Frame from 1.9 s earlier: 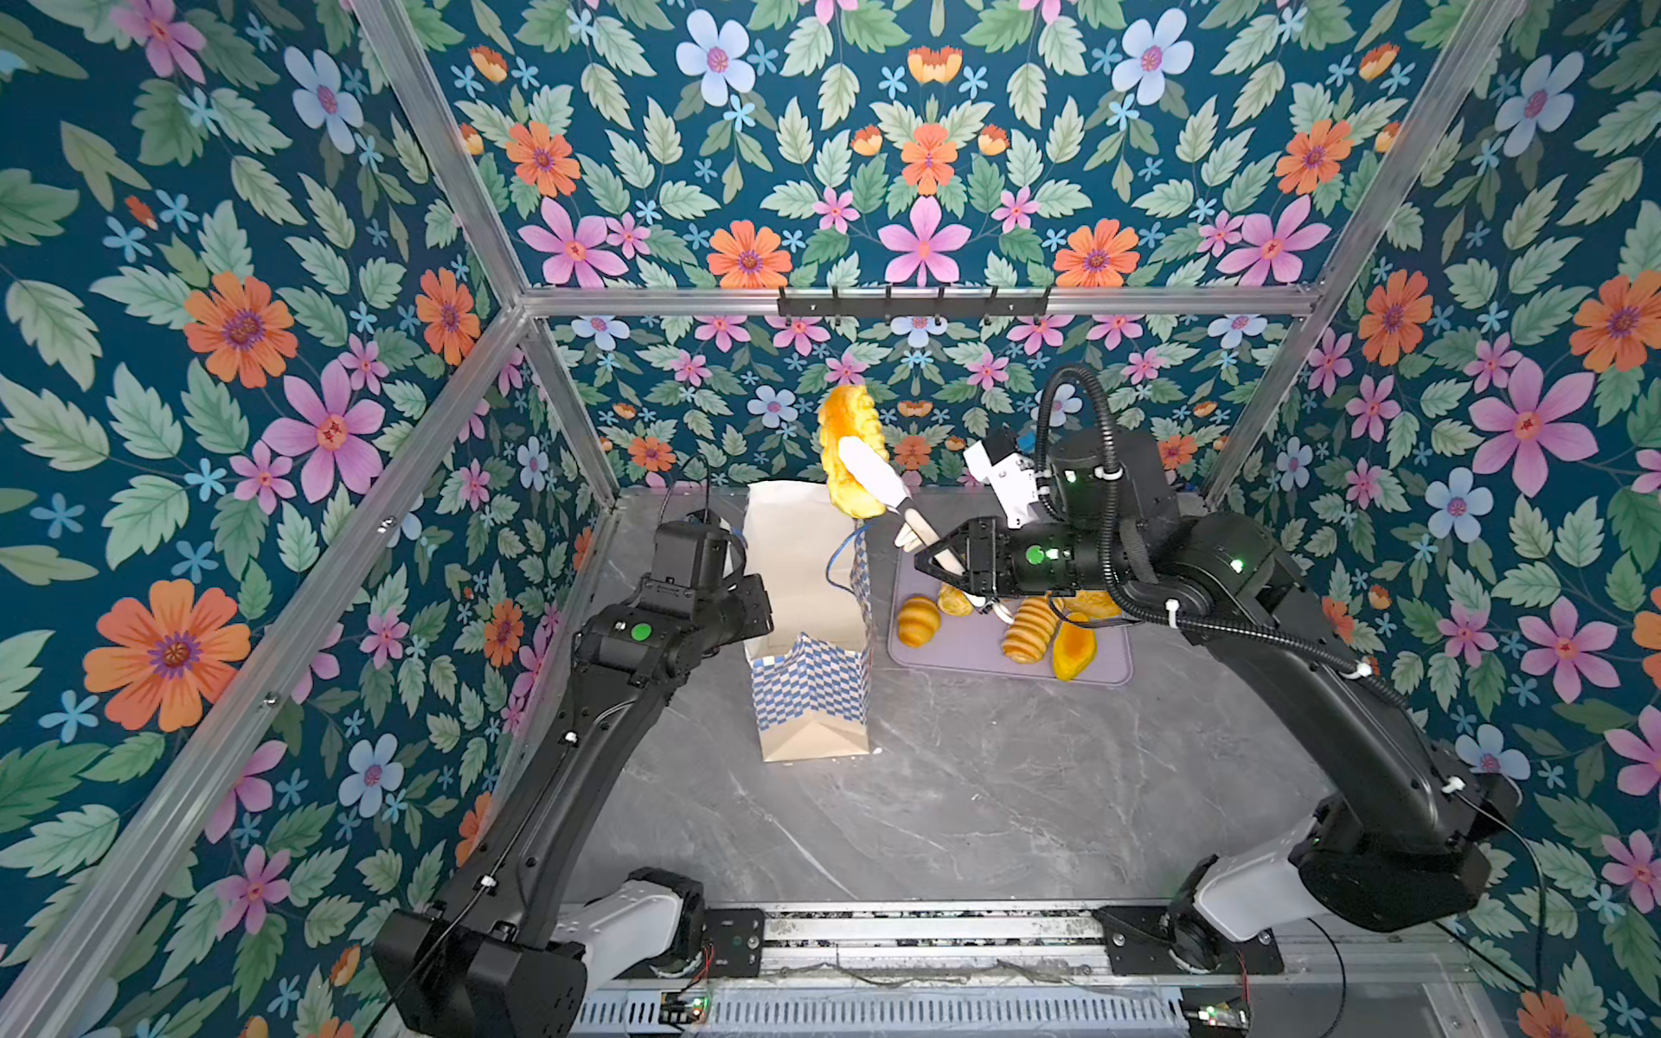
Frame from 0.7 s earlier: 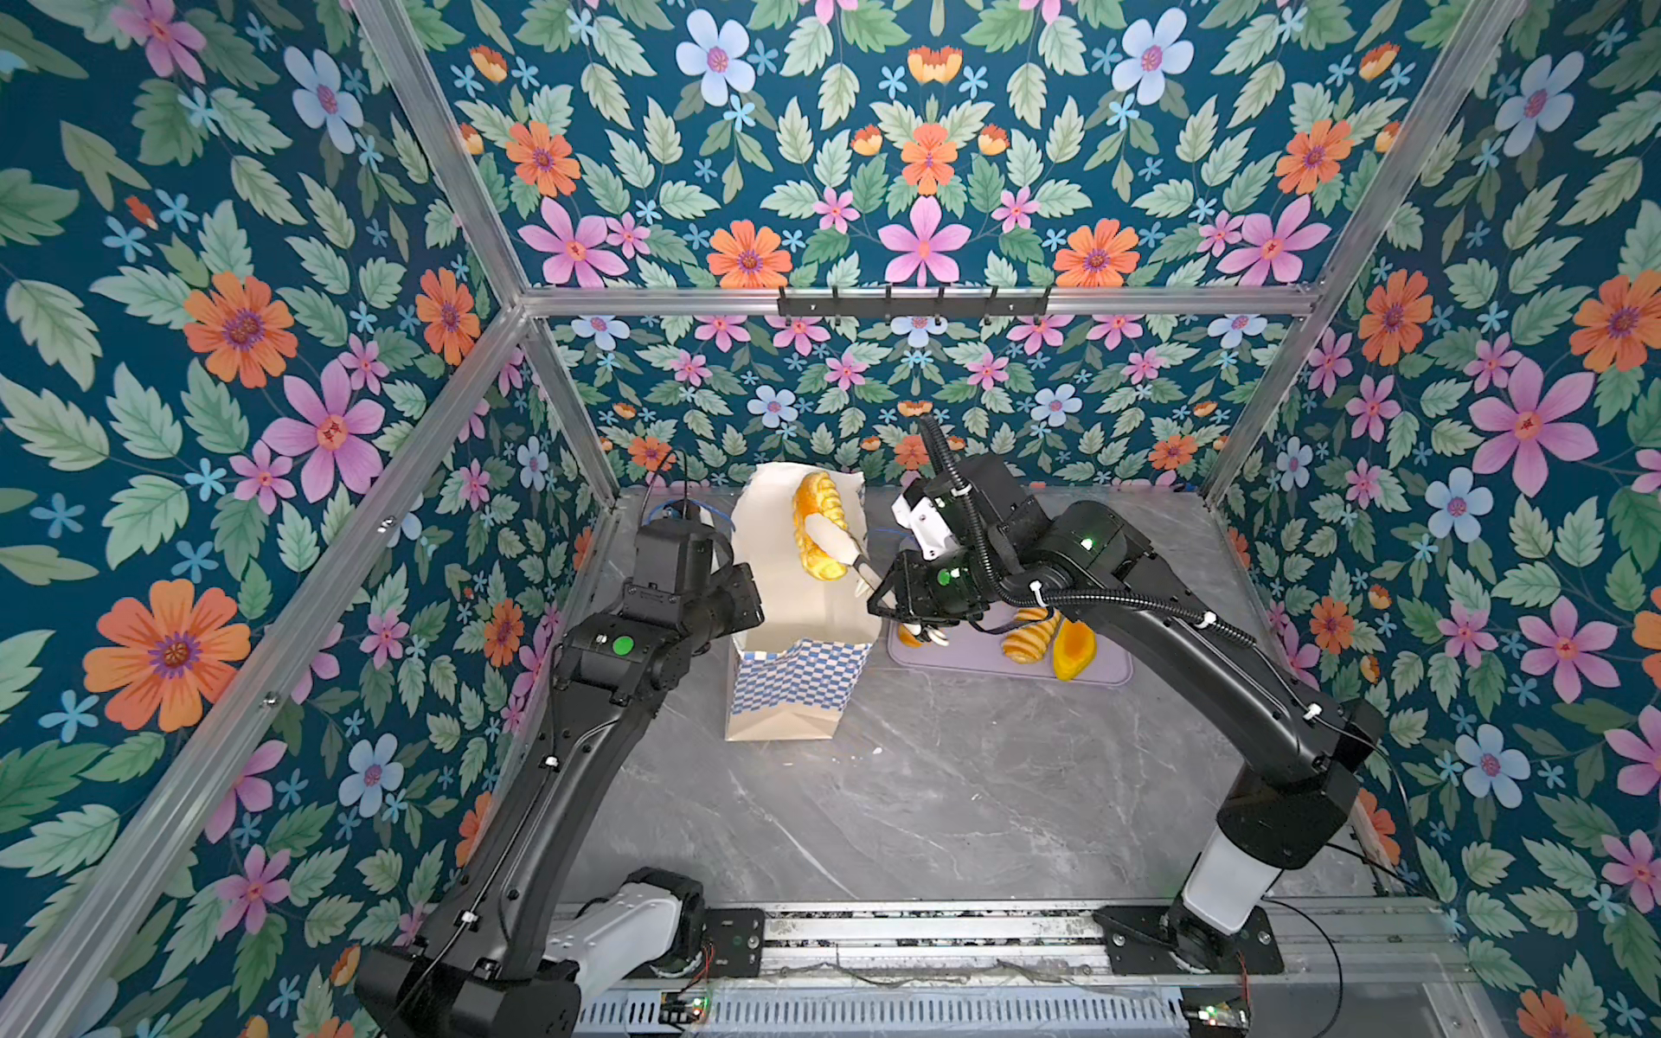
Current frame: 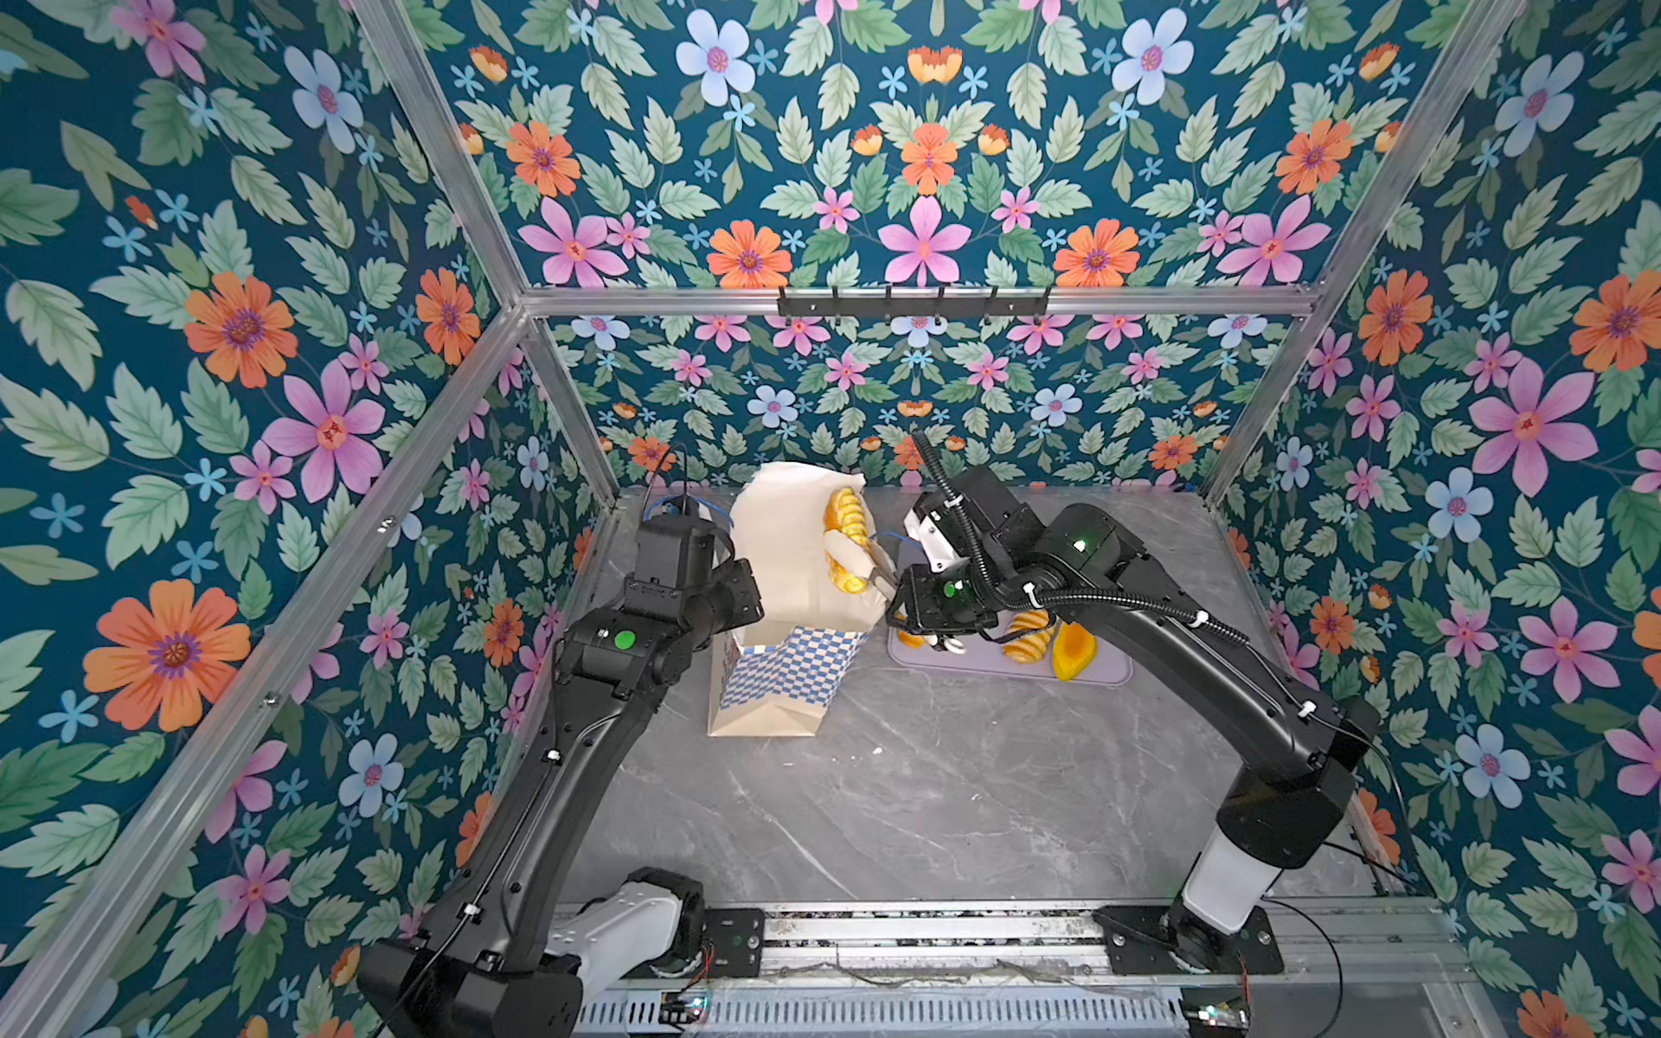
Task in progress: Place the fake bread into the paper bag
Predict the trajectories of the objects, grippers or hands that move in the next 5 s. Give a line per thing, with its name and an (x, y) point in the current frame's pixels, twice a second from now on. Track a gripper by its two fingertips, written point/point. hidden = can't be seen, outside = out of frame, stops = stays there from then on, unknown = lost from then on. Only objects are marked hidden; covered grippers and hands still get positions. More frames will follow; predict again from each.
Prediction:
right gripper: (830, 537)/(854, 529) (825, 540)/(859, 532) (820, 514)/(854, 514) (916, 524)/(948, 529) (1012, 534)/(1041, 544) (1070, 555)/(1097, 567) (1071, 594)/(1096, 601) (1072, 633)/(1095, 636) stops

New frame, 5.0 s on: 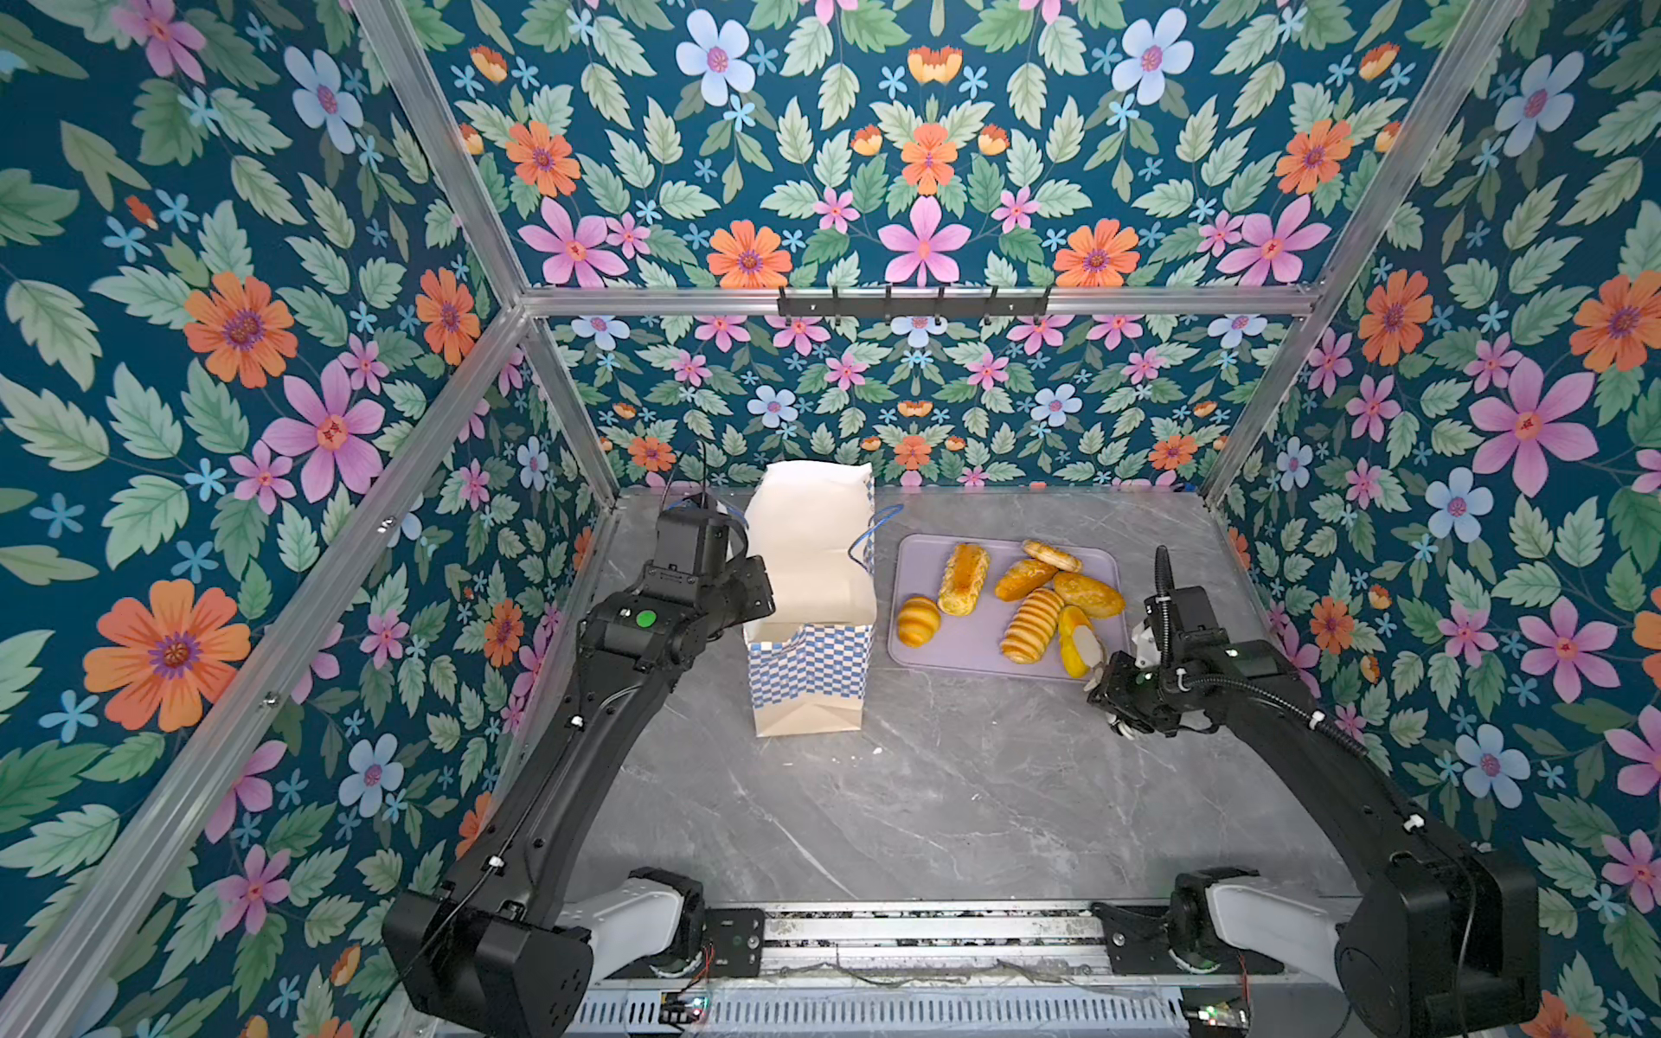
smooth oval orange bread: (1077, 641) (1085, 631) (1093, 593) (1097, 528) (1099, 469) (1072, 439) (985, 441) (900, 443) (822, 457) (816, 498) (822, 530)
right gripper: (1080, 631)/(1093, 625) (1090, 620)/(1095, 615) (1101, 582)/(1104, 580) (1104, 517)/(1110, 518) (1107, 458)/(1113, 461) (1080, 426)/(1087, 430) (992, 428)/(1000, 428) (907, 428)/(915, 427) (827, 444)/(835, 439) (819, 483)/(829, 480) (826, 517)/(835, 512)

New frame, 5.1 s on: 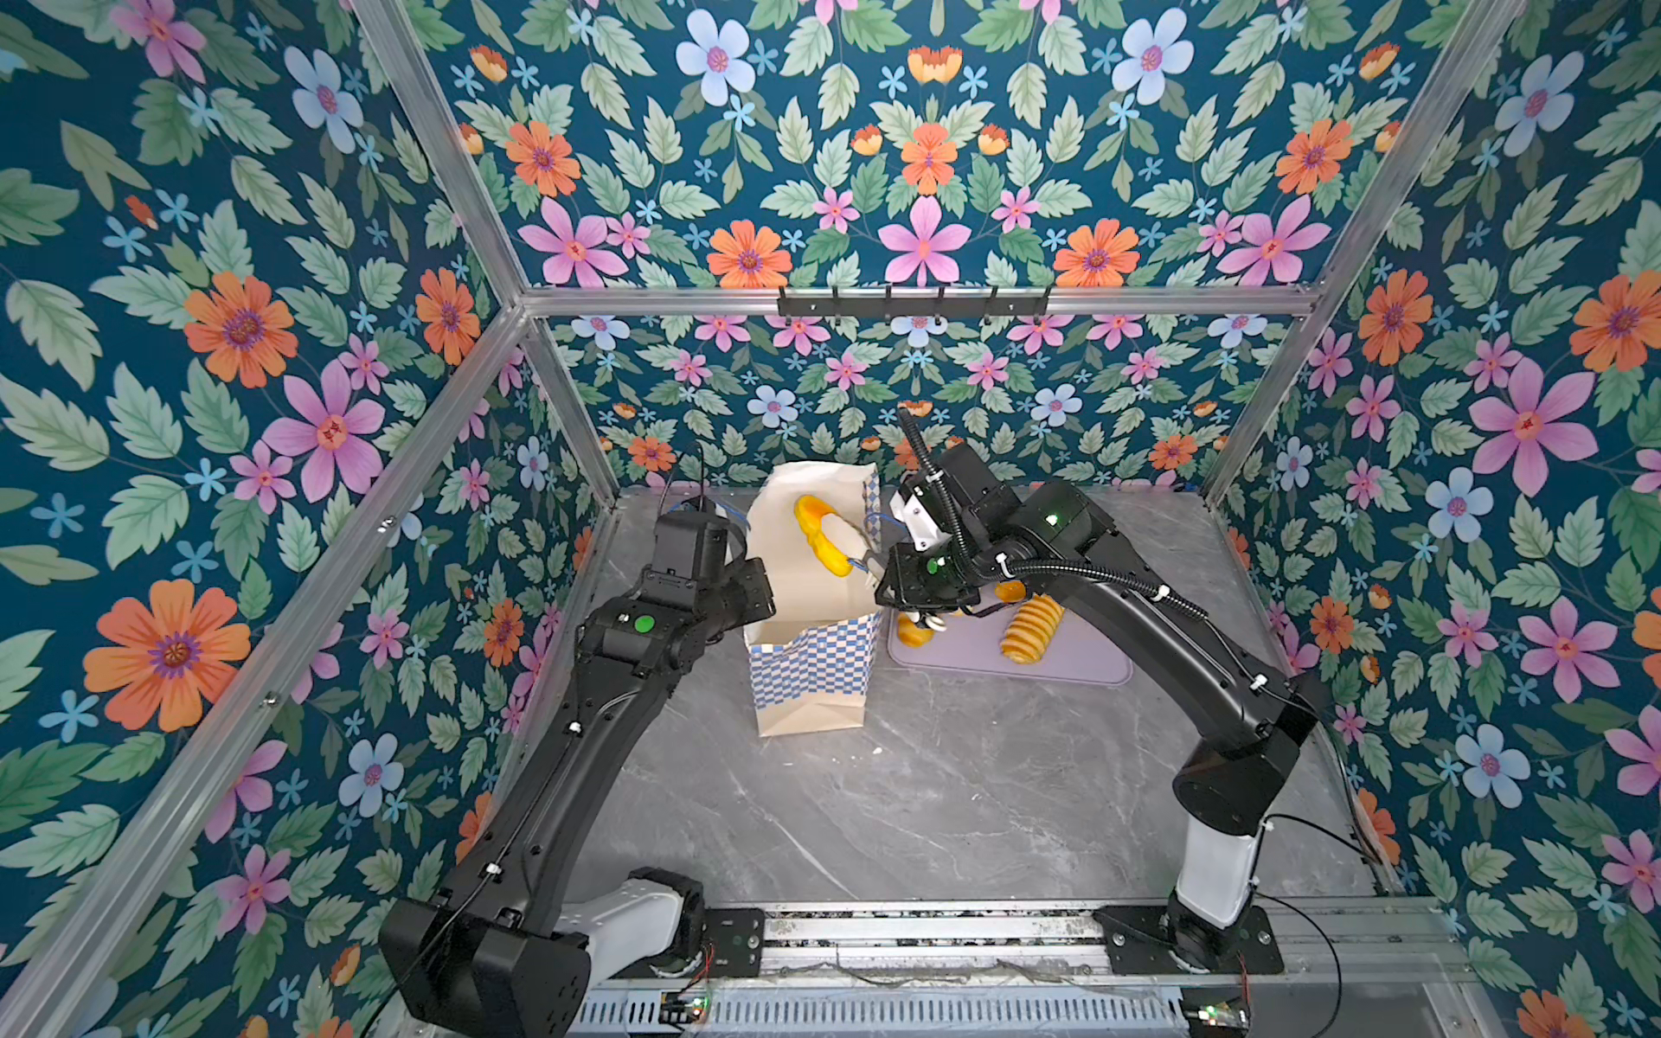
smooth oval orange bread: (823, 535) (830, 612) stops
right gripper: (828, 522)/(836, 516) (815, 509)/(841, 506) (807, 449)/(838, 454) (863, 421)/(892, 428) (936, 476)/(965, 485) (1013, 551)/(1043, 563) (1037, 598)/(1070, 608) (1028, 612)/(1064, 618) (1015, 618)/(1051, 620) (1010, 623)/(1043, 620) (1028, 623)/(1056, 618)

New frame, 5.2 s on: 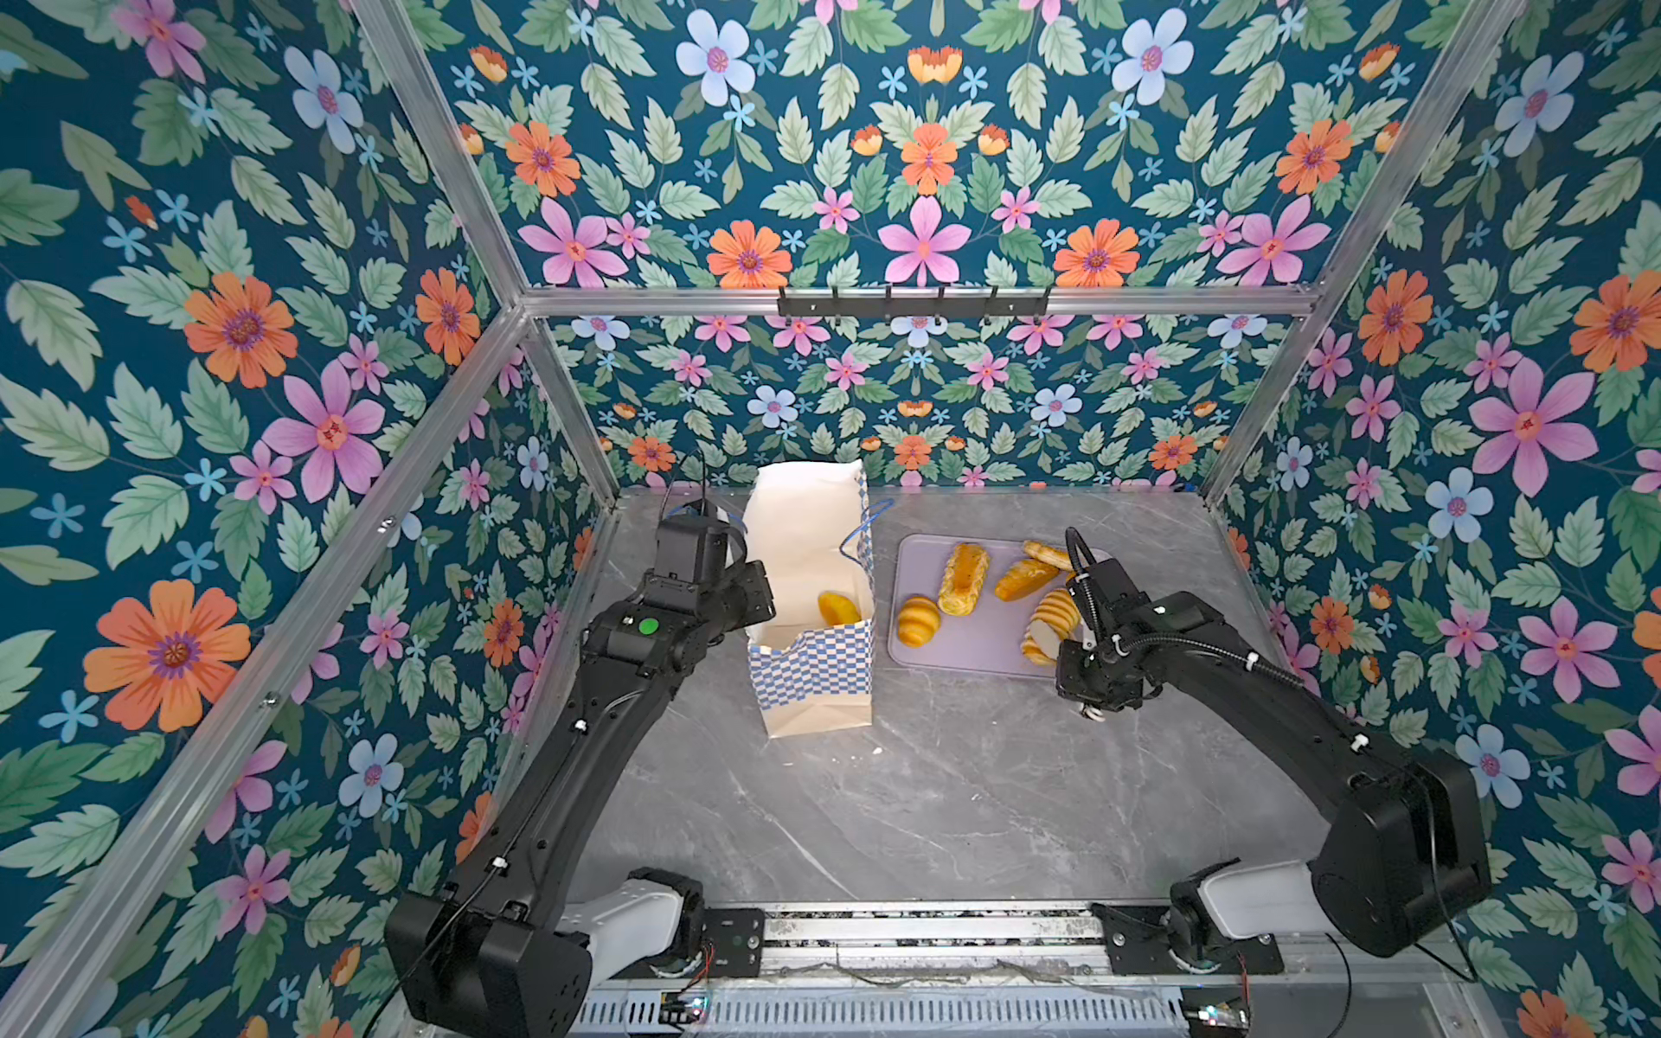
long striped bread: (1051, 623) (1065, 600) (1076, 553) (1067, 506) (1046, 467) (973, 448) (895, 433) (863, 464) (831, 494) (821, 518) (823, 549)
right gripper: (1035, 623)/(1062, 618) (1050, 602)/(1079, 598) (1060, 553)/(1089, 552) (1052, 506)/(1080, 507) (1033, 467)/(1059, 470) (961, 451)/(986, 451) (885, 436)/(908, 436) (851, 466)/(876, 465) (818, 497)/(843, 494) (805, 521)/(834, 516) (804, 538)/(839, 531)

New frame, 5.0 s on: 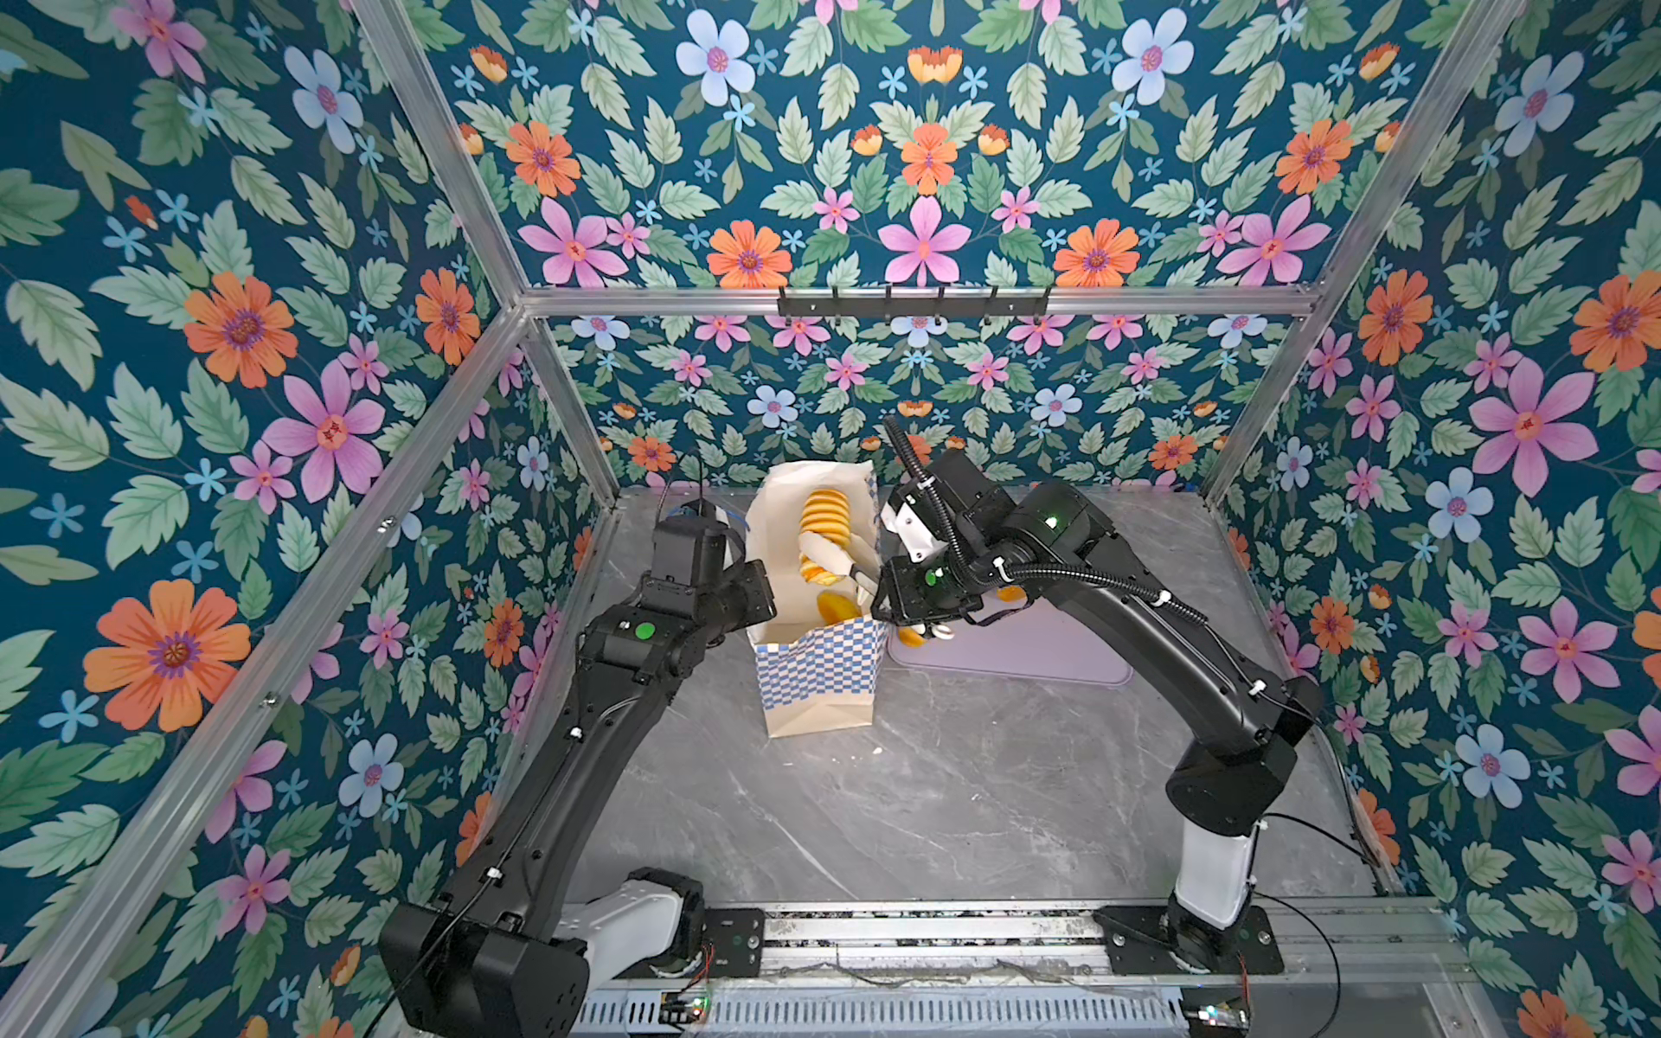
long striped bread: (825, 537) (800, 627) (781, 636) stops
right gripper: (805, 540)/(838, 532) (803, 501)/(850, 502) (810, 452)/(856, 457) (890, 468)/(934, 478) (958, 508)/(1000, 521) (972, 543)/(1012, 556) (975, 565)/(1013, 579) (974, 577)/(1010, 591) (963, 587)/(996, 594) (952, 589)/(984, 591) (948, 585)/(978, 584)

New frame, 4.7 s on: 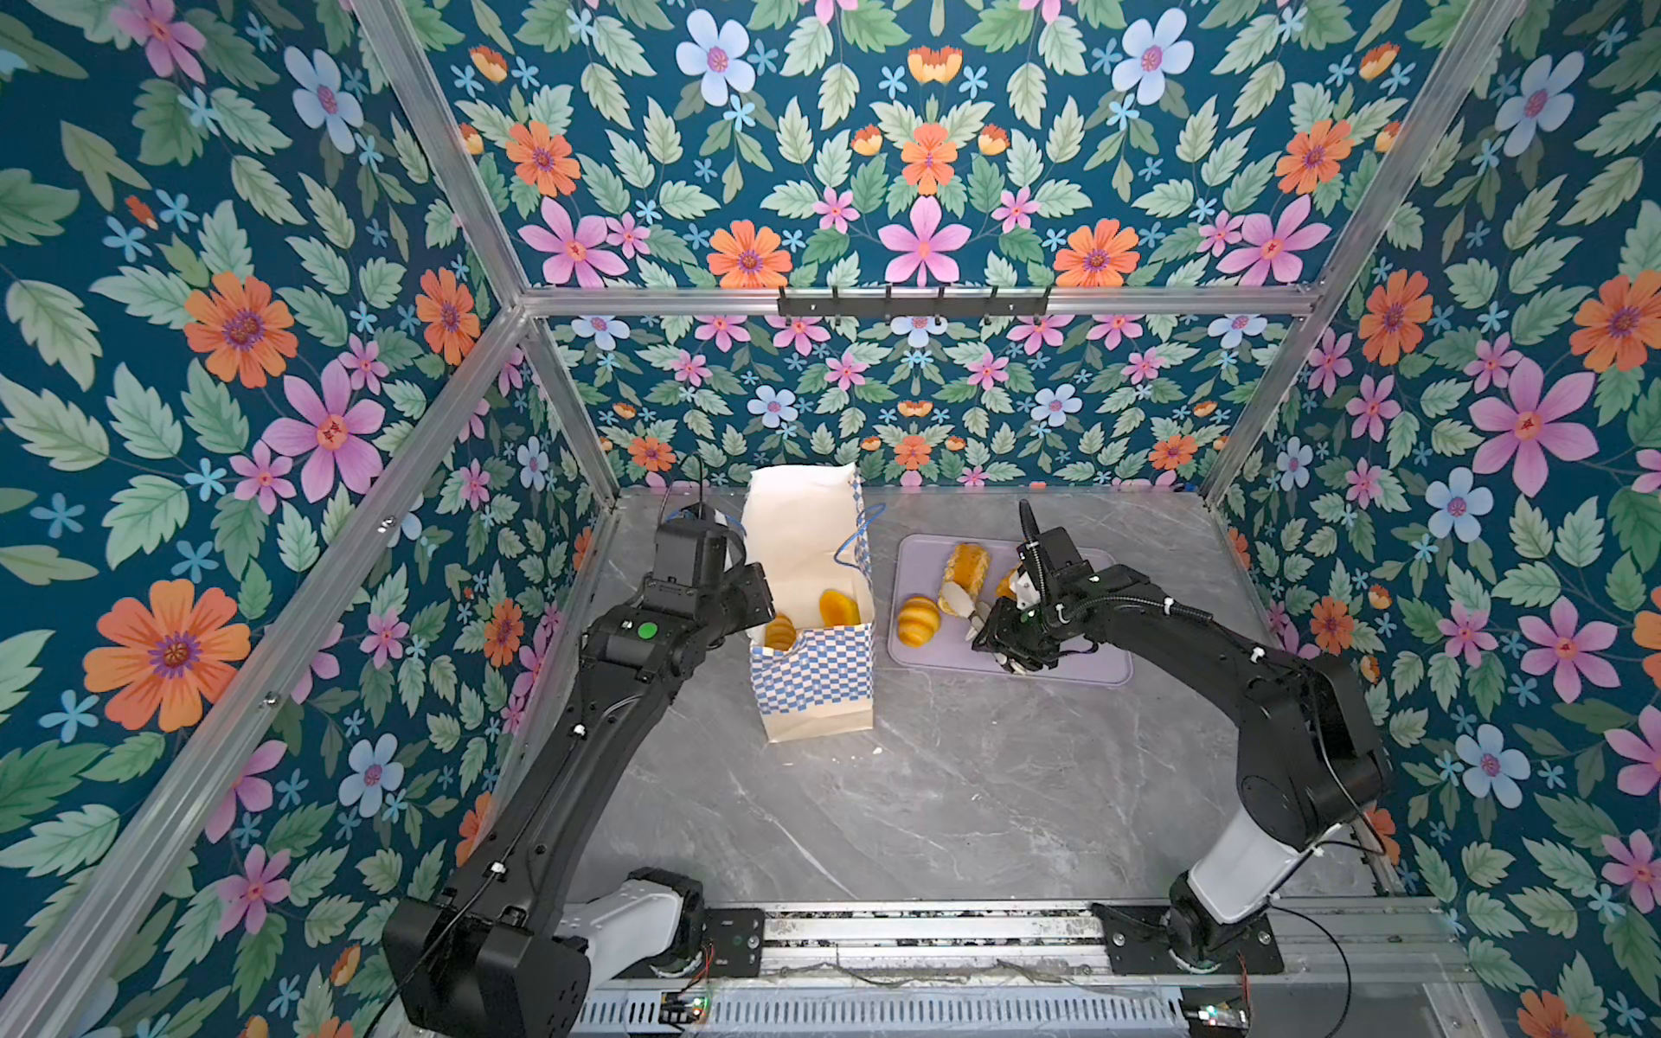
rectangular golden pastry: (963, 576) (965, 576) (969, 562) (979, 537) (991, 501) (1003, 462) (991, 444) (961, 438) (901, 442) (830, 458) (805, 479)
right gripper: (945, 586)/(978, 586) (950, 585)/(978, 583) (958, 572)/(982, 568) (966, 545)/(990, 542) (981, 511)/(1002, 508) (991, 476)/(1012, 473) (978, 461)/(999, 457) (948, 456)/(969, 453) (891, 462)/(910, 458) (825, 479)/(841, 472) (800, 499)/(815, 491)

